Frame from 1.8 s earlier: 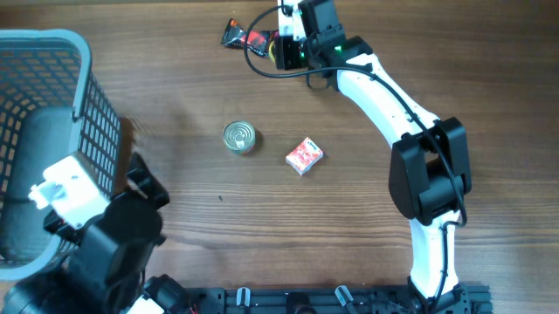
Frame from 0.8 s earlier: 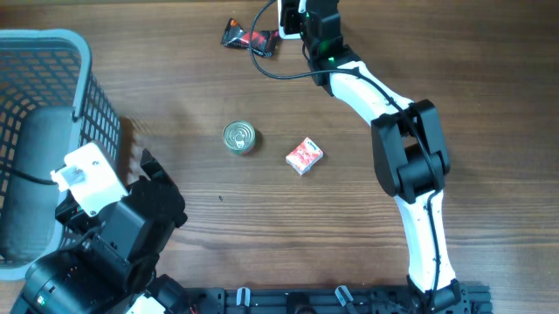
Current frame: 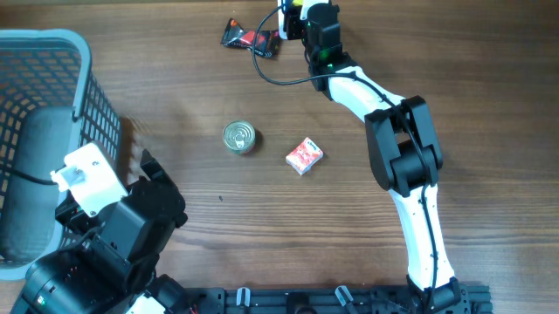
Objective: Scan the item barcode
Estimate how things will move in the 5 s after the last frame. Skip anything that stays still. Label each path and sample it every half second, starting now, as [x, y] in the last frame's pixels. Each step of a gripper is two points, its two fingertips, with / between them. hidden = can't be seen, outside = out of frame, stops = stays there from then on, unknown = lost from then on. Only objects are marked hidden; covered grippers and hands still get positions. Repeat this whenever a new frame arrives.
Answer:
yellow bottle: [295, 4] [295, 8] hidden [512, 58] [520, 74] [530, 93] [538, 107] [535, 99] stops
robot's left gripper: [89, 183]/[147, 154] [88, 186]/[146, 157] [88, 186]/[146, 157] [88, 185]/[146, 157] [101, 173]/[158, 145] [108, 165]/[165, 139] [103, 165]/[161, 137] [100, 164]/[158, 136] [83, 164]/[140, 130] [21, 211]/[81, 170] [26, 212]/[86, 173]
robot's right gripper: [288, 0]/outside [291, 8]/[312, 2] [340, 1]/outside [495, 37]/[521, 42] outside [539, 94]/outside [533, 89]/outside [541, 81]/outside [435, 18]/[478, 24] [286, 97]/[326, 93] [235, 139]/[274, 139]

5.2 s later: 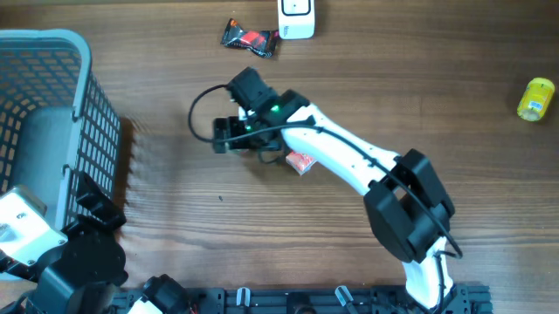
robot's left gripper: [25, 214]/[87, 175] [33, 213]/[93, 175] [40, 211]/[99, 174] [51, 204]/[109, 169] [178, 124]/[233, 124] [204, 133]/[242, 147] [223, 119]/[254, 141] [224, 125]/[249, 151] [227, 131]/[250, 156] [231, 134]/[250, 155] [227, 129]/[243, 147]
robot's right gripper: [213, 144]/[251, 144] [216, 113]/[246, 140] [219, 117]/[245, 148] [213, 93]/[250, 117] [375, 49]/[407, 79] [408, 48]/[443, 75] [403, 47]/[439, 74] stops

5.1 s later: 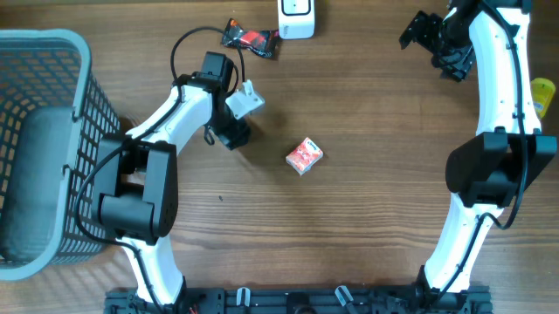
robot's left gripper: [226, 122]/[242, 141] [225, 111]/[242, 142] [237, 101]/[260, 131] [235, 85]/[274, 94] [193, 81]/[245, 77] [202, 111]/[245, 97] [212, 128]/[249, 112] [217, 134]/[254, 121] [222, 140]/[251, 130] [224, 139]/[249, 131] [230, 141]/[255, 144]

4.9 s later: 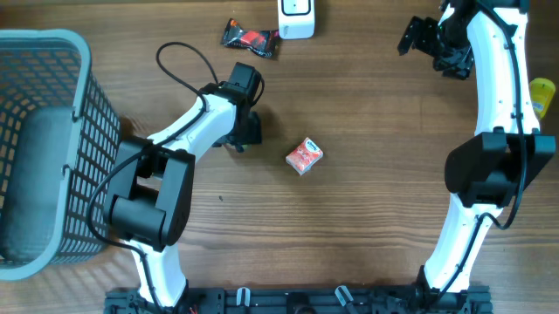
green tin can: [238, 133] [249, 139] [258, 139] [267, 139] [270, 140] [270, 140] [270, 140] [270, 140] [271, 138] [273, 135] [275, 132]
robot's left gripper: [226, 140]/[252, 138] [253, 150]/[274, 165] [254, 141]/[266, 172] [247, 122]/[263, 157] [232, 108]/[266, 137] [131, 113]/[190, 98] [82, 156]/[138, 122] [68, 175]/[124, 140] stops
robot's right gripper: [402, 53]/[441, 72] [402, 53]/[441, 72] [402, 53]/[441, 72] [402, 51]/[442, 70] [401, 52]/[442, 68] [334, 72]/[376, 72] [274, 116]/[308, 98] [251, 127]/[279, 100] [257, 141]/[283, 115] [253, 151]/[278, 124] [262, 143]/[288, 118]

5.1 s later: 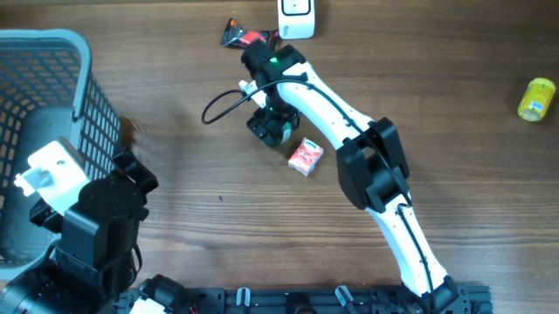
robot's right gripper: [265, 139]/[292, 115] [265, 124]/[295, 100] [262, 124]/[293, 101] [252, 132]/[282, 108] [253, 128]/[284, 103] [256, 135]/[285, 111] [264, 142]/[288, 123] [264, 143]/[288, 128] [268, 145]/[296, 134] [260, 134]/[290, 134] [255, 115]/[282, 129]

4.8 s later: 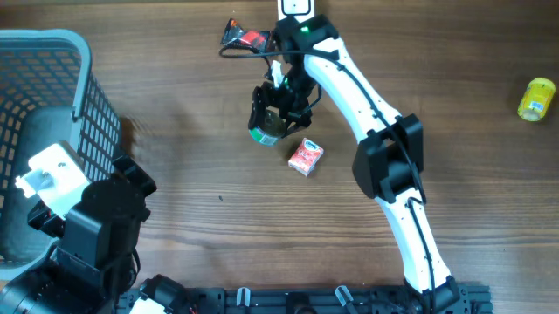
green tin can: [266, 129] [266, 122] [266, 116] hidden hidden hidden hidden hidden hidden hidden [421, 45]
robot's left gripper: [62, 183]/[120, 148] [62, 183]/[120, 148] [62, 183]/[120, 148] [67, 181]/[125, 148] [71, 181]/[129, 150] [71, 182]/[129, 150] [71, 182]/[129, 150] [71, 182]/[129, 150] [70, 186]/[129, 154] [71, 185]/[130, 154] [100, 165]/[157, 139]
robot's right gripper: [251, 127]/[280, 135] [252, 109]/[277, 127] [253, 105]/[278, 119] [258, 55]/[284, 52] outside outside outside outside outside [373, 31]/[406, 29] [447, 56]/[480, 64]

